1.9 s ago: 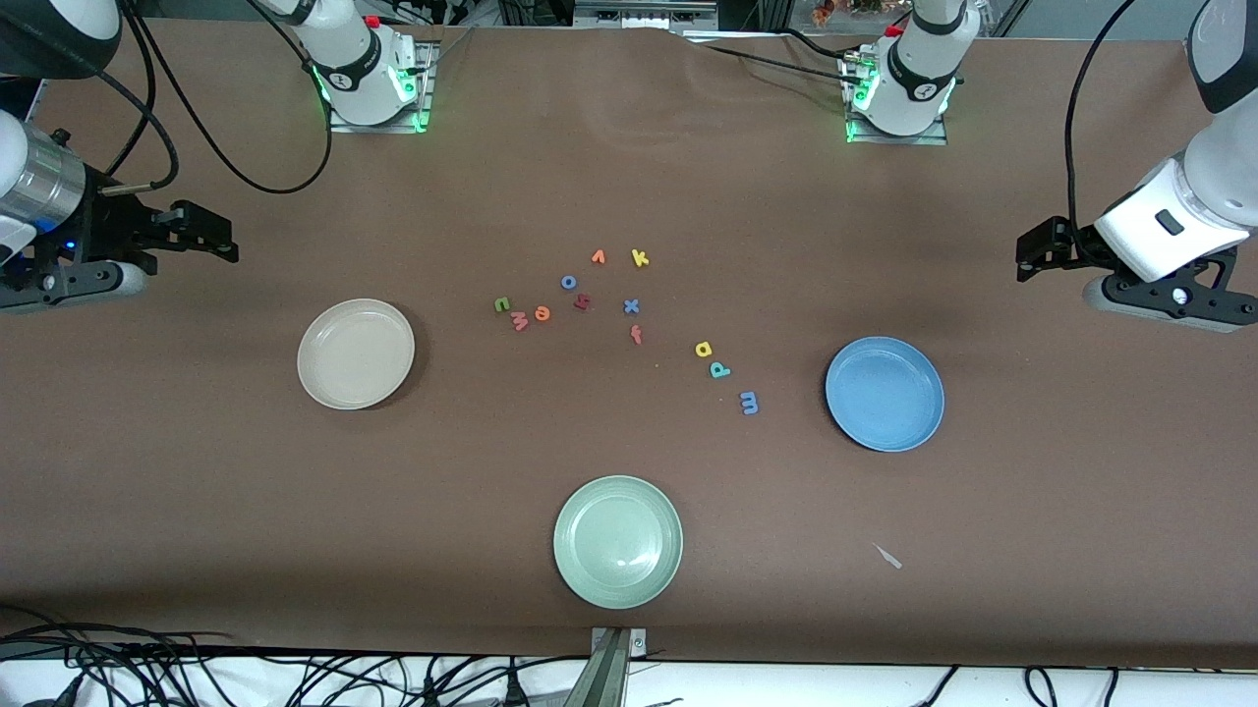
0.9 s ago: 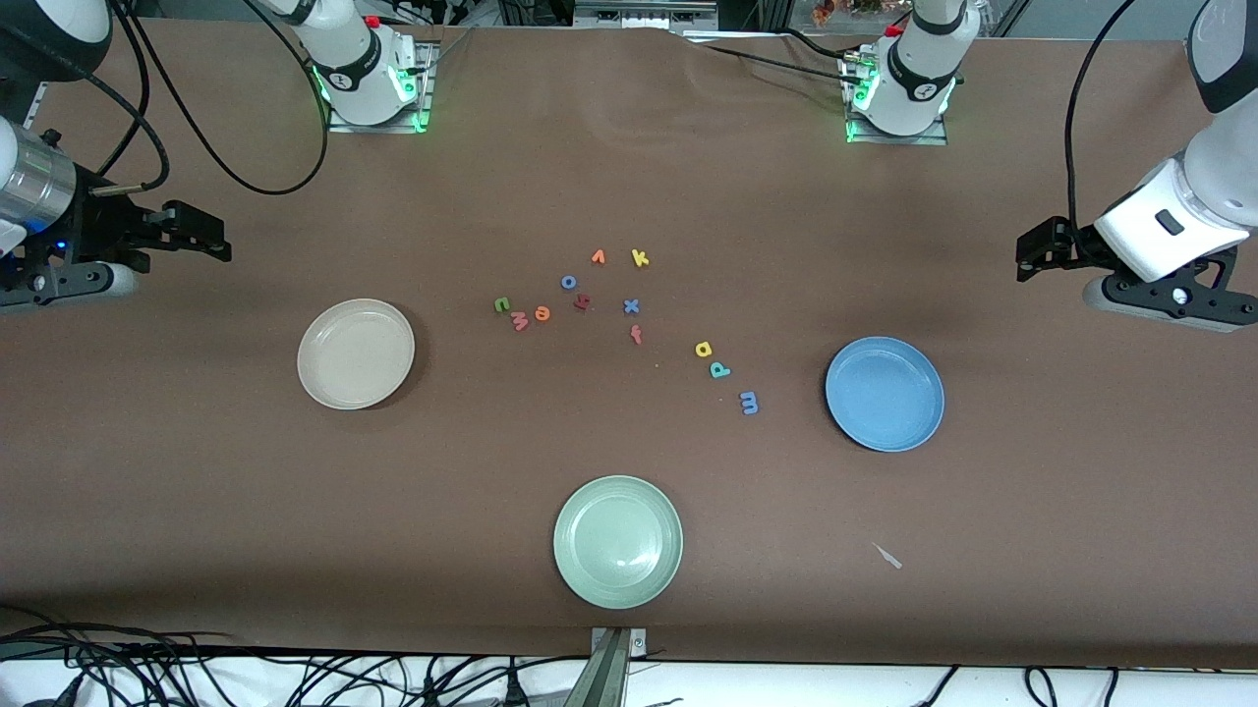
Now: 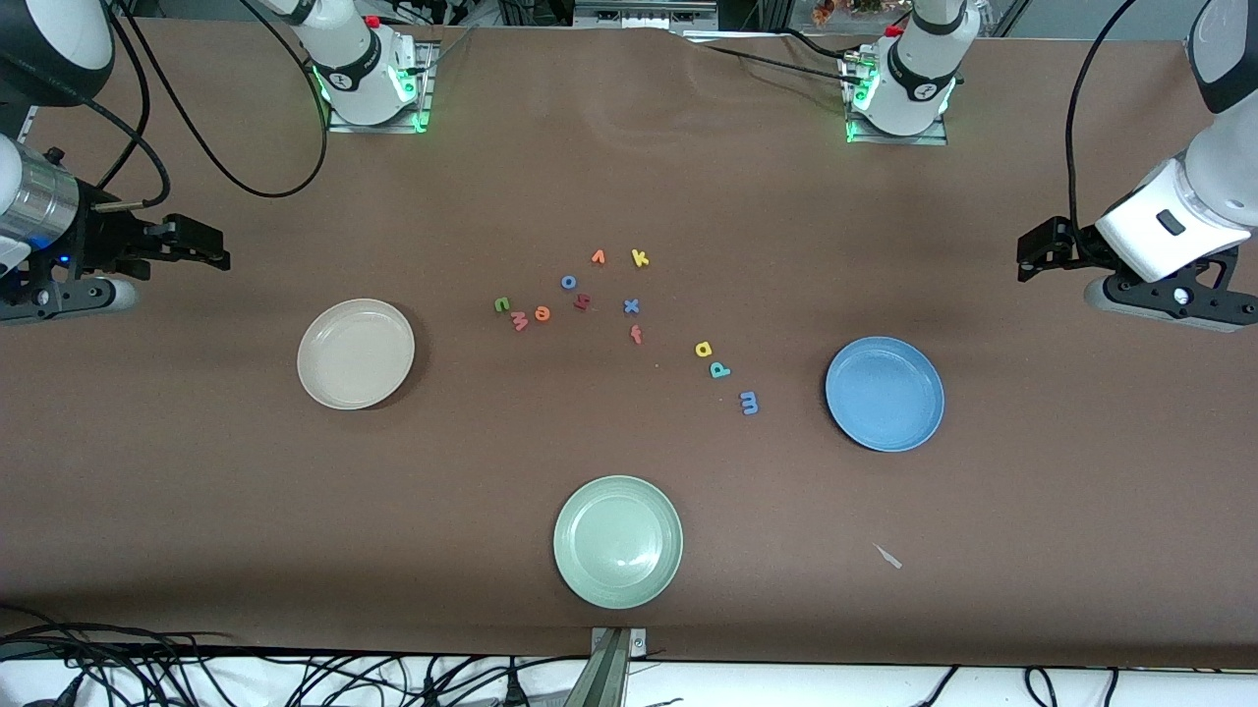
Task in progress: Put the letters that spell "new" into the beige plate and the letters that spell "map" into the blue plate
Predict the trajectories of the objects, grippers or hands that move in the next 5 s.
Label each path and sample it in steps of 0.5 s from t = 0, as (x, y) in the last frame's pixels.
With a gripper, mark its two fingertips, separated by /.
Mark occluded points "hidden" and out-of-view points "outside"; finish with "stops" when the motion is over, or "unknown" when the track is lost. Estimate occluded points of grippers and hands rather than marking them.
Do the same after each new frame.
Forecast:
robot's left gripper: (1023, 274)/(1103, 288) (1022, 273)/(1101, 288) (1022, 273)/(1101, 287) (1022, 273)/(1101, 287) (1022, 273)/(1101, 287) (1022, 273)/(1101, 287) (1022, 273)/(1101, 287) (1019, 272)/(1098, 287) (973, 278)/(1048, 297) (903, 321)/(974, 328) (790, 376)/(851, 373)
robot's right gripper: (153, 272)/(225, 263) (153, 272)/(225, 263) (154, 272)/(227, 263) (153, 273)/(226, 264) (147, 273)/(220, 265) (150, 273)/(223, 265) (170, 285)/(242, 274) (194, 287)/(265, 276) (261, 298)/(330, 291) (323, 289)/(385, 286) (392, 277)/(450, 276)

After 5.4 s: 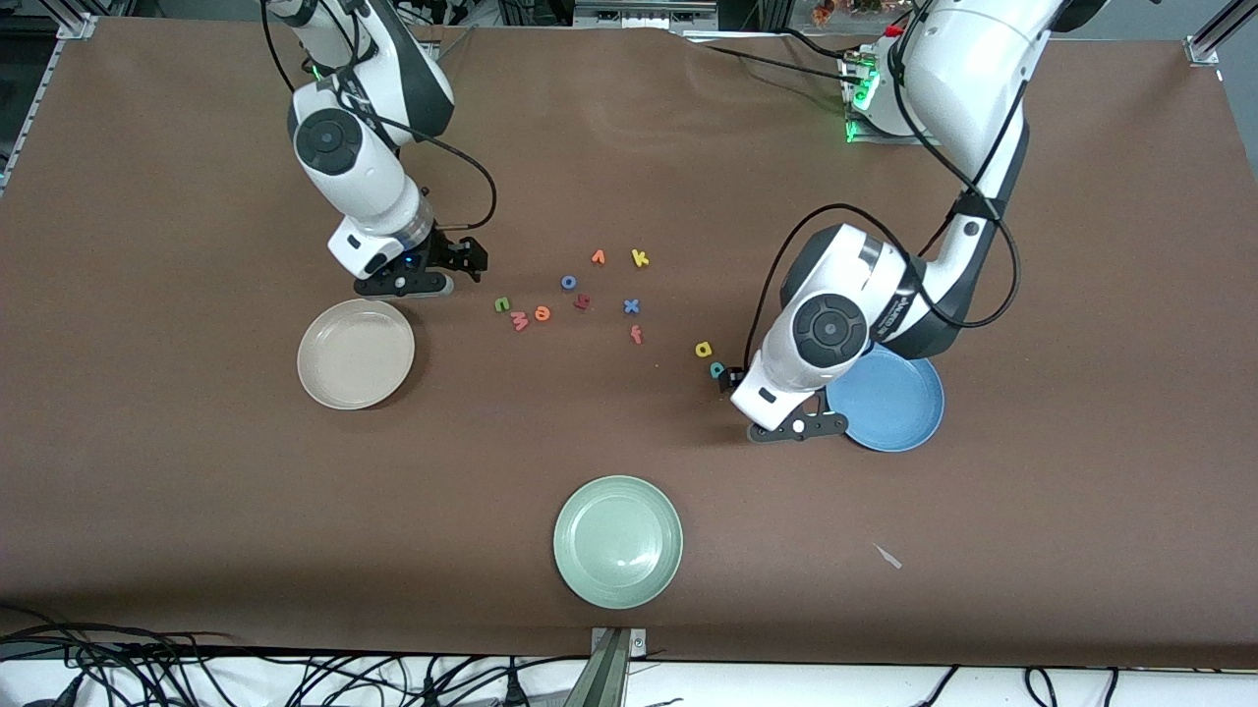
robot's left gripper: (738, 385)/(794, 379) (722, 386)/(766, 382) (724, 388)/(761, 386) (726, 391)/(756, 390) (735, 396)/(751, 396) (769, 401)/(786, 401) (858, 398)/(875, 400) (857, 409)/(873, 411) (849, 408)/(885, 414) (795, 389)/(852, 394) (731, 372)/(785, 370)
robot's right gripper: (422, 281)/(475, 278) (459, 278)/(509, 277) (465, 279)/(514, 276) (474, 284)/(522, 278) (472, 298)/(518, 288) (473, 309)/(514, 299) (488, 311)/(512, 304) (492, 312)/(508, 307) (446, 318)/(463, 312) (440, 318)/(474, 308) (458, 318)/(495, 309)

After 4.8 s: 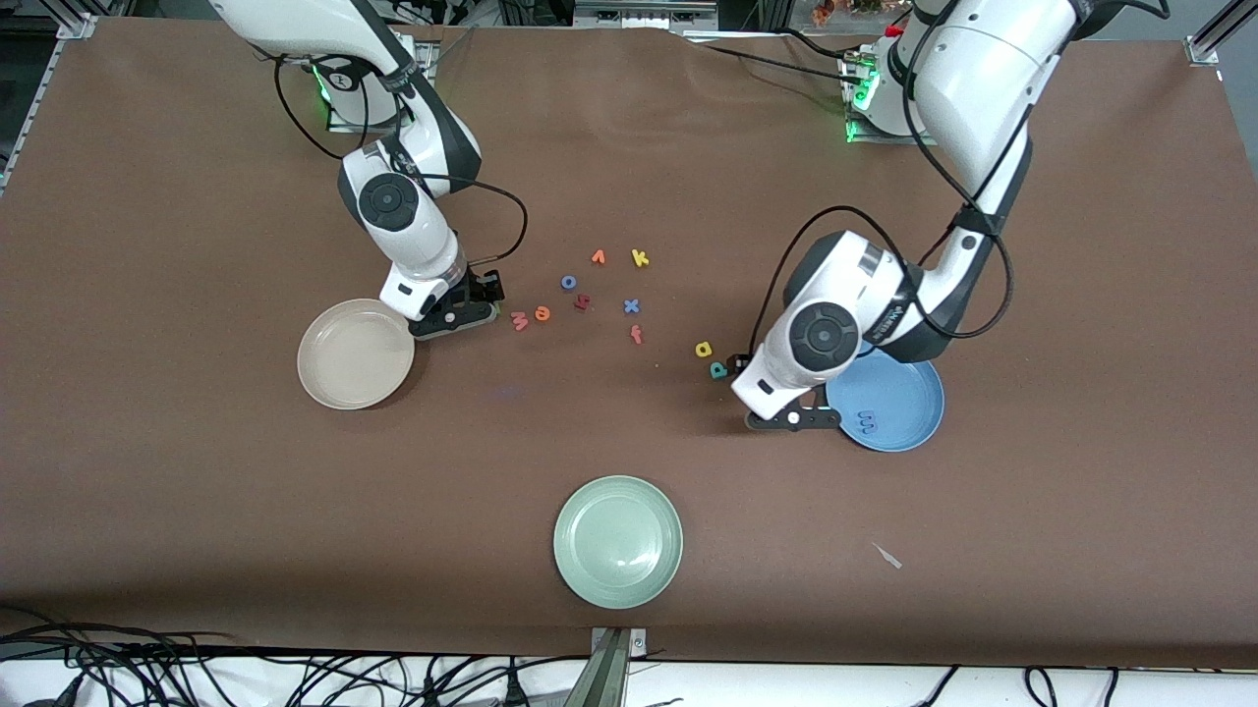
green letter n: (491, 308) hidden hidden hidden hidden hidden hidden hidden (348, 338) stops
teal letter p: (719, 369) hidden hidden hidden hidden hidden hidden hidden (847, 397) stops
robot's left gripper: (745, 370)/(800, 369) (698, 370)/(750, 365) (700, 368)/(739, 364) (705, 372)/(732, 369) (713, 378)/(731, 375) (785, 390)/(805, 389) (853, 397)/(873, 399) (835, 394)/(870, 398) (767, 378)/(822, 381) (683, 347)/(734, 339) (679, 350)/(723, 342)
robot's right gripper: (453, 319)/(491, 309) (474, 311)/(510, 302) (479, 311)/(507, 304) (484, 313)/(507, 307) (477, 317)/(490, 313) (385, 326)/(399, 321) (324, 329)/(338, 324) (323, 330)/(346, 320) (392, 319)/(422, 310) (469, 316)/(500, 311) (494, 316)/(526, 311)

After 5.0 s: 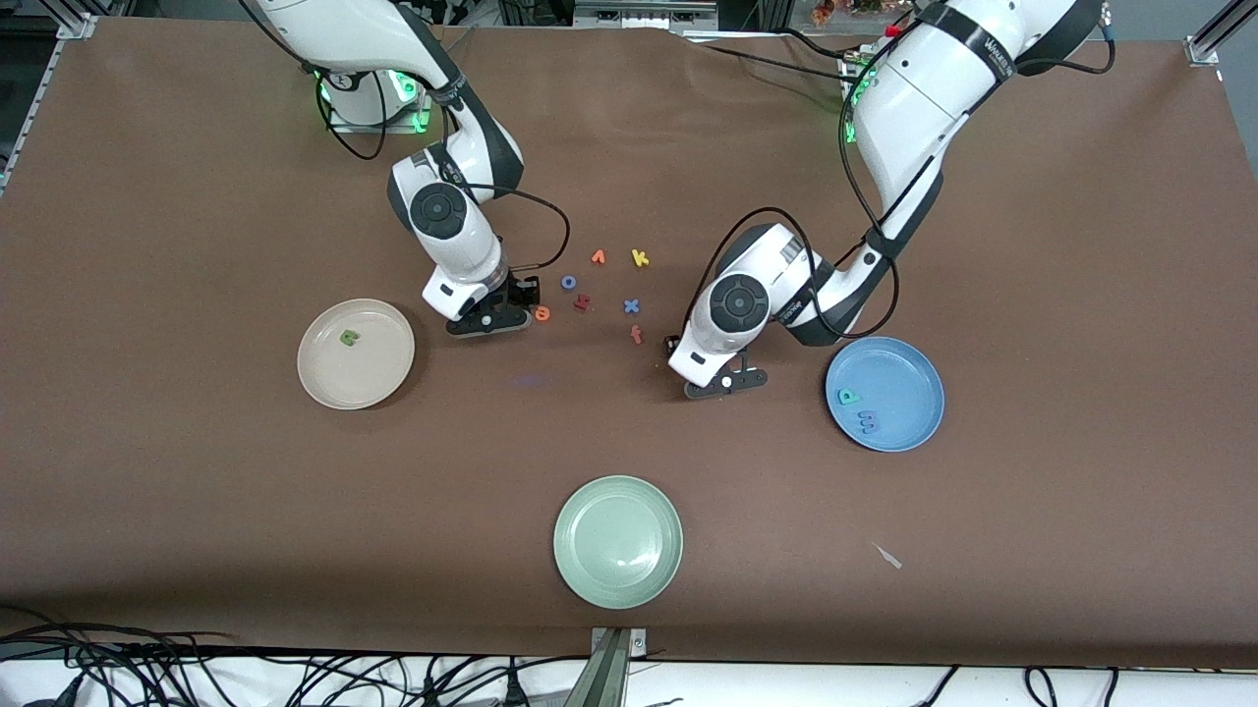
robot's left gripper: (679, 350)/(723, 342) (693, 349)/(707, 346) (724, 357)/(740, 355) (810, 378)/(826, 378) (877, 390)/(894, 392) (873, 377)/(892, 380) (878, 393)/(937, 402) (931, 349)/(1008, 354) (987, 320)/(1066, 326) (982, 264)/(1057, 268) (989, 257)/(1064, 259)
robot's right gripper: (494, 316)/(526, 311) (498, 320)/(530, 315) (511, 320)/(531, 316) (496, 324)/(509, 321) (378, 333)/(392, 328) (356, 329)/(377, 321) (367, 328)/(406, 315) (457, 311)/(496, 305) (516, 300)/(553, 300) stops

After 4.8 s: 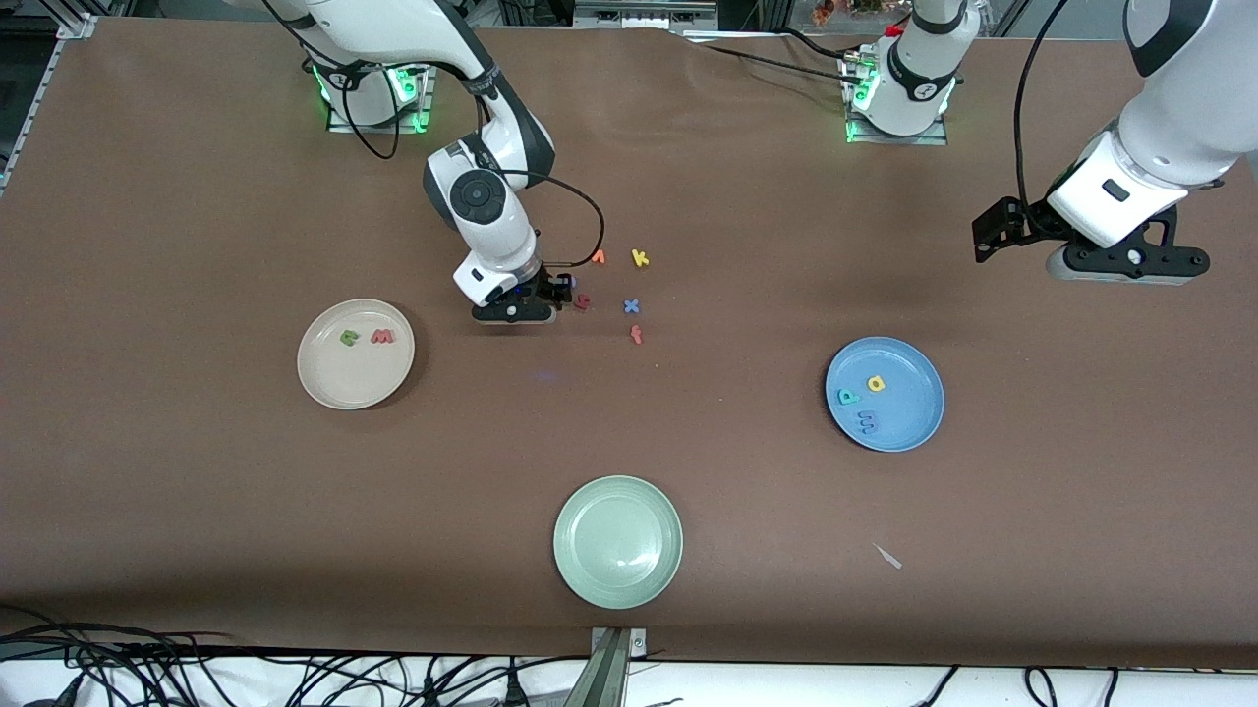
robot's right gripper: (522, 306)/(558, 307) (526, 310)/(553, 310) (532, 314)/(546, 313) (439, 326)/(454, 323) (335, 336)/(350, 331) (315, 342)/(331, 337) (317, 343)/(339, 335) (316, 345)/(342, 336) (306, 350)/(335, 340) (289, 353)/(329, 339) (283, 356)/(331, 340)

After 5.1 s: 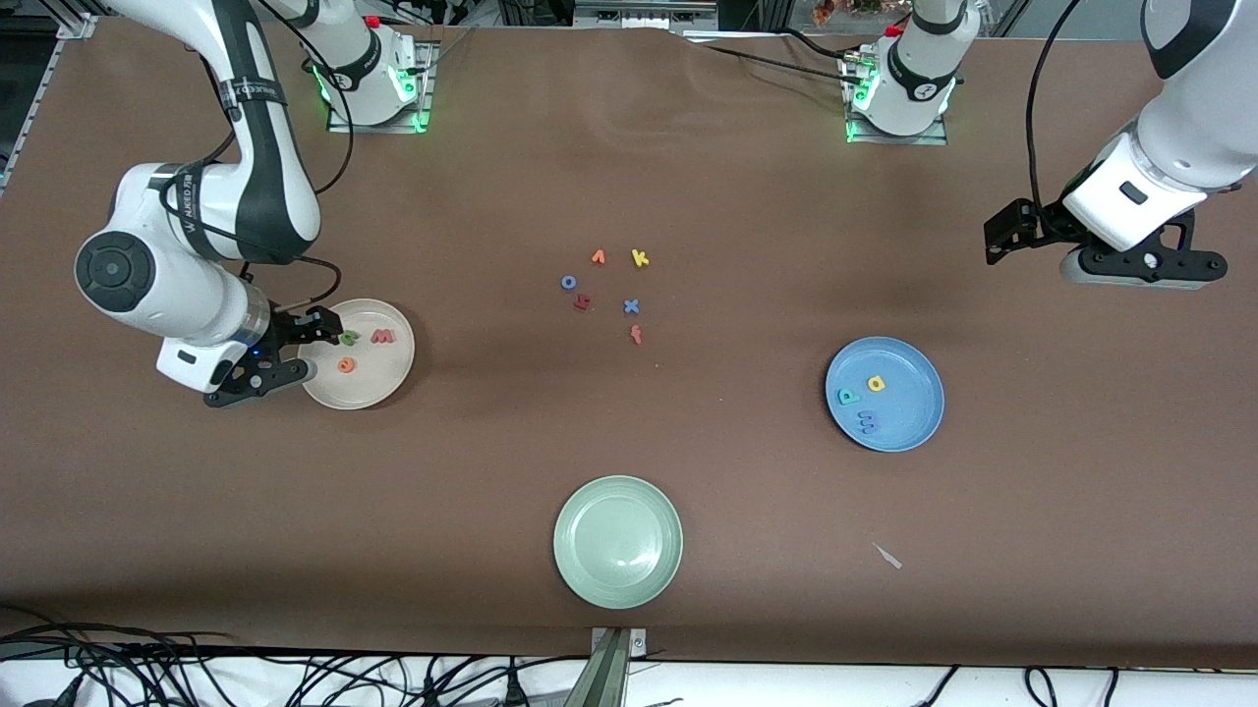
robot's right gripper: (281, 357)/(332, 340) (274, 362)/(332, 342) (267, 367)/(327, 347) (264, 369)/(324, 349) (231, 375)/(295, 357) (208, 377)/(275, 359) (206, 372)/(273, 353) (199, 360)/(268, 338) (194, 346)/(266, 322) (193, 362)/(270, 333) (160, 300)/(235, 275)

